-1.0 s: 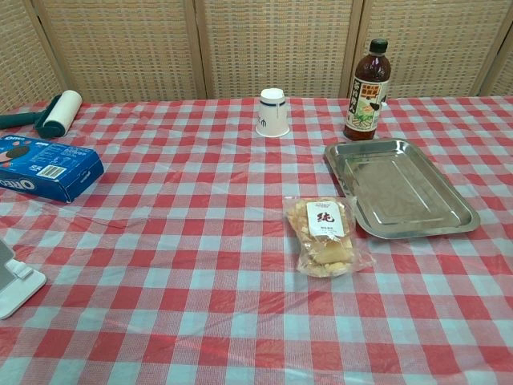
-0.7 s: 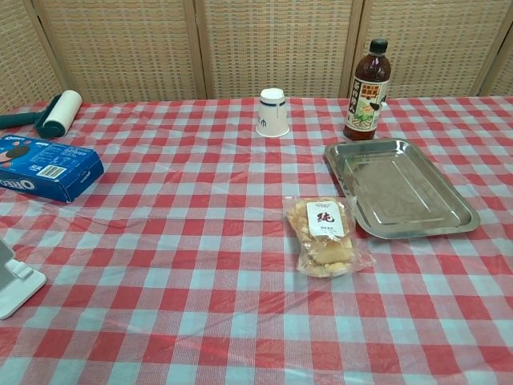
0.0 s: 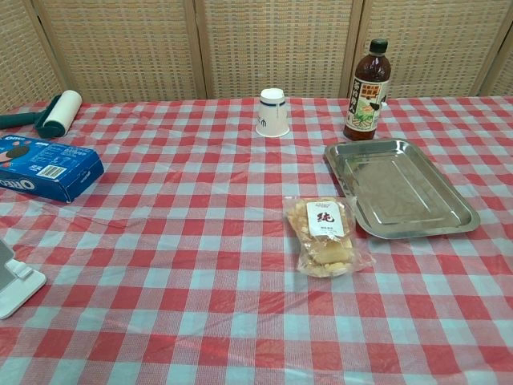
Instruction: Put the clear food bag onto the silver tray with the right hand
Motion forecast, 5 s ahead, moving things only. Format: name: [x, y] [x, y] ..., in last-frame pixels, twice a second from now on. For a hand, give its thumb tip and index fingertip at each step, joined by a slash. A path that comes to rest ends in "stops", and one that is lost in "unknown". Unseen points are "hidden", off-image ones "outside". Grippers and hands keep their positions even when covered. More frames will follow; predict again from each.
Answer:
clear food bag: [325, 237] [325, 237] [325, 237] [325, 237] [325, 237] [325, 237] [327, 238] [340, 224] [375, 168] [399, 161] [396, 181]
silver robot hand: outside [511, 229]/[479, 135] [416, 258]/[341, 160] [350, 276]/[283, 184] [345, 269]/[284, 187] [337, 269]/[286, 197] [328, 258]/[298, 212] [334, 242]/[315, 203] [368, 184]/[354, 148] [394, 170]/[379, 132] [412, 176]/[382, 116]

